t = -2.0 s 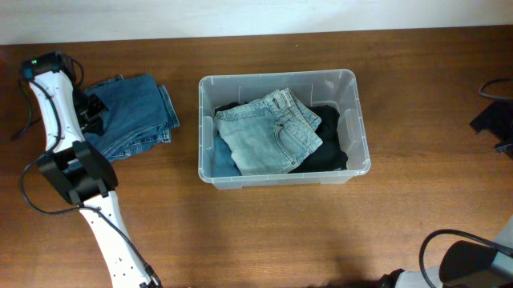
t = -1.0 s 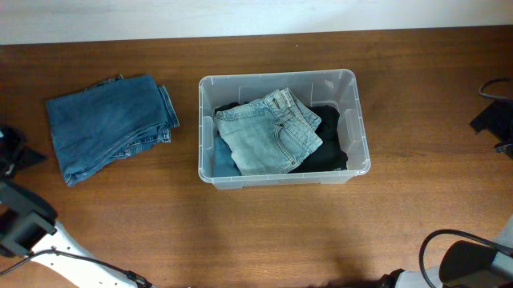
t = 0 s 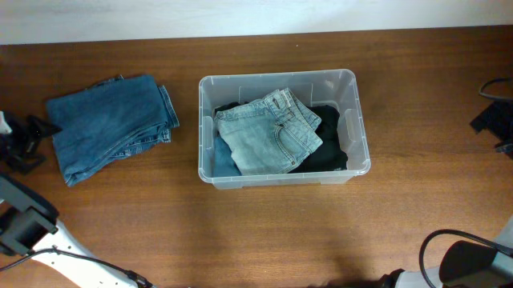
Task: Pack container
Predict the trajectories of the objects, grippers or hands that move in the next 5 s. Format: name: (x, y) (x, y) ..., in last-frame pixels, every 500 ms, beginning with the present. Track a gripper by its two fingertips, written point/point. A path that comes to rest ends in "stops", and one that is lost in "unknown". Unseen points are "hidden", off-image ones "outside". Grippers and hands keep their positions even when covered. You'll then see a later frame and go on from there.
folded dark blue jeans: (110, 123) (110, 123) (110, 123) (111, 123) (114, 123) (118, 120) (83, 103) (139, 90) (220, 78) (283, 80) (307, 90)
robot's left gripper: (47, 155)/(61, 128) (56, 156)/(71, 130) (60, 155)/(74, 130) (66, 149)/(81, 126) (70, 149)/(80, 133) (81, 146)/(81, 145) (49, 102)/(50, 102) (64, 50)/(65, 50) (223, 43)/(224, 43) (331, 58)/(332, 58) (342, 63)/(344, 63)

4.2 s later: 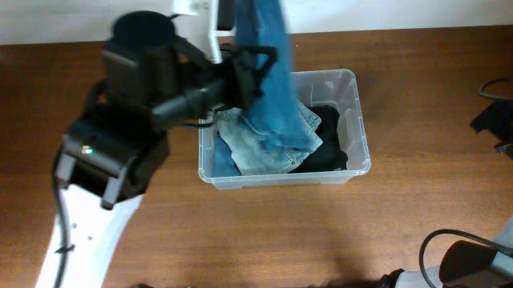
folded dark blue jeans: (269, 74) (293, 84) (316, 95) (323, 104) (304, 113) (285, 123) (273, 128) stops
robot's left gripper: (279, 51)/(280, 51) (336, 64)/(337, 64) (349, 67)/(350, 67) (319, 92)/(321, 92) (242, 106)/(271, 95) (203, 92)/(237, 90) (231, 150)/(233, 150) (231, 156)/(233, 156) (238, 103)/(242, 103) (226, 111)/(230, 112) (235, 92)/(240, 92)

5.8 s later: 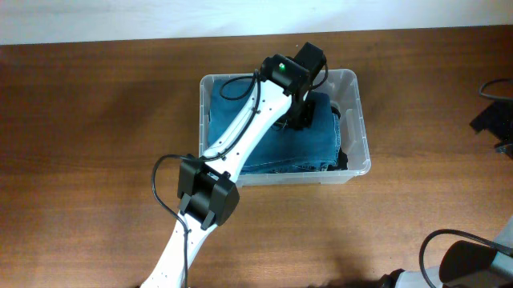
robot's left gripper: (294, 124)/(301, 126) (262, 102)/(270, 102) (245, 137)/(253, 138) (222, 121)/(244, 121) (148, 87)/(199, 83) (87, 219)/(149, 226) (104, 251)/(157, 257) (142, 175)/(190, 186) (143, 178)/(189, 187) (126, 172)/(176, 177) (140, 182)/(184, 186)

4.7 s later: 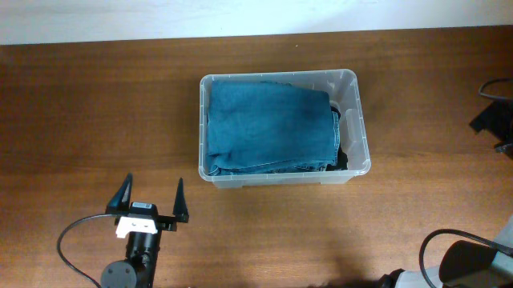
robot's left gripper: (132, 173)/(179, 179) (140, 182)/(184, 186) stops
robot's right gripper: (477, 130)/outside (477, 130)/outside (477, 131)/outside (446, 167)/(498, 200) (434, 197)/(484, 223) (390, 169)/(440, 172) (371, 174)/(418, 170) (360, 171)/(403, 167) (362, 173)/(404, 171) (367, 169)/(411, 168) (365, 173)/(407, 173)

